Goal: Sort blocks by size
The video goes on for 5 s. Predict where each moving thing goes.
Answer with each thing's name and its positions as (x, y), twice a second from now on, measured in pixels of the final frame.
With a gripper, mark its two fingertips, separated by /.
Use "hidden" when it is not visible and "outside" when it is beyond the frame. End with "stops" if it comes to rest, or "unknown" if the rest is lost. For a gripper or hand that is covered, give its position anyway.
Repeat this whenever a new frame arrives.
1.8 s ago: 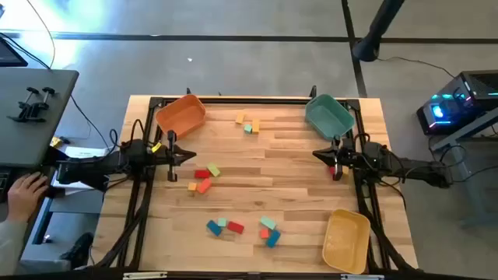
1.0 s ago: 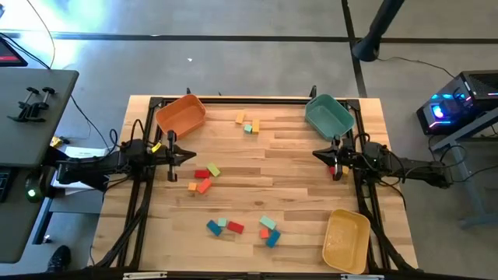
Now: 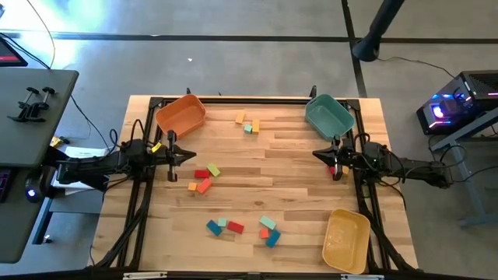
light green rectangular block: (213, 170) (213, 170) (213, 170) (219, 170) (230, 169) (235, 168) (236, 167) (237, 166) hidden hidden hidden
robot's left gripper: (196, 154)/(196, 154) (192, 154)/(192, 154) (209, 158)/(208, 160) (211, 166)/(212, 173) (240, 160)/(241, 166) (236, 160)/(234, 171) (238, 162)/(233, 173) (239, 168)/(235, 177) (238, 164)/(237, 169) (213, 109)/(215, 113) (189, 108)/(192, 111)

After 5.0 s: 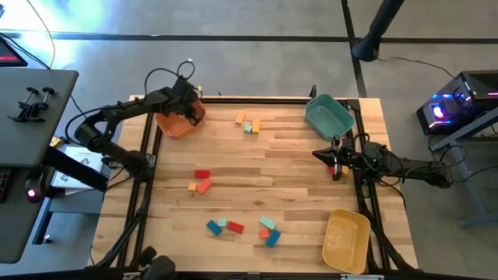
robot's left gripper: (189, 108)/(192, 111) (185, 110)/(191, 117) (201, 98)/(207, 105) (225, 125)/(228, 134) (237, 140)/(239, 149) (238, 132)/(241, 140) (229, 106)/(234, 114) (228, 97)/(233, 104) (235, 112)/(239, 120) (238, 125)/(242, 133) (237, 130)/(241, 139)
robot's right gripper: (312, 153)/(312, 153) (312, 153)/(312, 153) (312, 153)/(312, 153) (312, 153)/(312, 153) (313, 151)/(313, 151) (317, 134)/(317, 134) (313, 121)/(313, 121) (284, 121)/(287, 116) (258, 129)/(261, 124) (256, 133)/(260, 127) (269, 160)/(271, 153)

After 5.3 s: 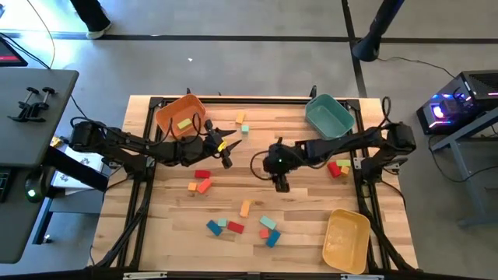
robot's left gripper: (237, 132)/(241, 140) (241, 152)/(244, 161) (234, 147)/(239, 156) (234, 157)/(238, 166) (233, 157)/(237, 166) (233, 157)/(237, 167) (228, 156)/(233, 165) (228, 148)/(234, 157) (229, 152)/(234, 161) (229, 157)/(234, 165) (229, 157)/(234, 165)
robot's right gripper: (267, 182)/(265, 173) (253, 205)/(245, 194) (248, 204)/(240, 196) (250, 213)/(241, 204) (250, 218)/(237, 208) (246, 221)/(236, 214) (257, 192)/(254, 187) (307, 122)/(312, 118) (323, 122)/(328, 119) (322, 126)/(330, 120) (327, 123)/(338, 116)

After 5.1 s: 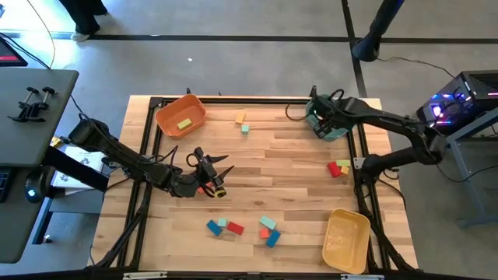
robot's right gripper: (327, 124)/(338, 117) (333, 154)/(341, 144) (343, 169)/(349, 158) (345, 173)/(349, 162) (346, 176)/(350, 165) (345, 171)/(347, 165) (332, 156)/(335, 150) (317, 172)/(319, 166) (334, 218)/(336, 212) (343, 242)/(346, 234) (348, 240)/(351, 233)

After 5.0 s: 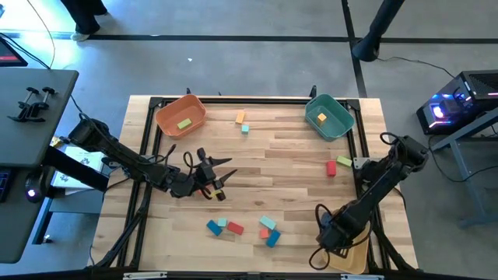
robot's left gripper: (233, 160)/(237, 169) (233, 160)/(237, 169) (235, 153)/(240, 162) (223, 137)/(229, 144) (210, 110)/(217, 115) (217, 133)/(221, 140) (207, 153)/(209, 159) (207, 159)/(209, 165) (207, 164)/(208, 170) (207, 163)/(209, 169) (208, 169)/(208, 176)
robot's right gripper: (348, 240)/(351, 233) (345, 238)/(350, 227) (312, 204)/(315, 191) (277, 174)/(280, 163) (270, 150)/(273, 140) (265, 148)/(269, 138) (266, 150)/(271, 141) (265, 156)/(270, 147) (283, 142)/(289, 132) (288, 145)/(295, 135) (286, 154)/(292, 144)

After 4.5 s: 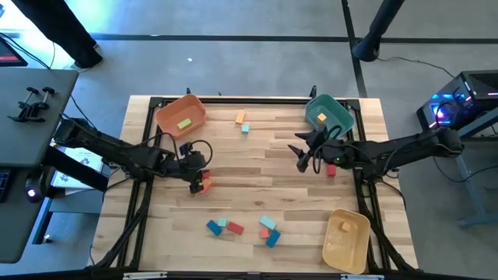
red rectangular block: (202, 173) (202, 173) (202, 173) (203, 172) (209, 162) hidden (208, 159) (207, 158) (203, 145) (198, 126) (192, 111)
robot's left gripper: (207, 163)/(209, 169) (208, 169)/(208, 176) (195, 163)/(198, 174) (197, 164)/(199, 177) (206, 152)/(211, 163) (201, 148)/(210, 157) (202, 153)/(211, 162) (204, 156)/(210, 162) (222, 156)/(224, 159) (202, 102)/(206, 106) (181, 102)/(184, 104)
robot's right gripper: (288, 145)/(295, 135) (286, 154)/(292, 144) (281, 159)/(286, 148) (281, 159)/(286, 148) (280, 158)/(285, 147) (278, 136)/(285, 126) (276, 135)/(282, 125) (276, 135)/(281, 125) (274, 159)/(277, 147) stops

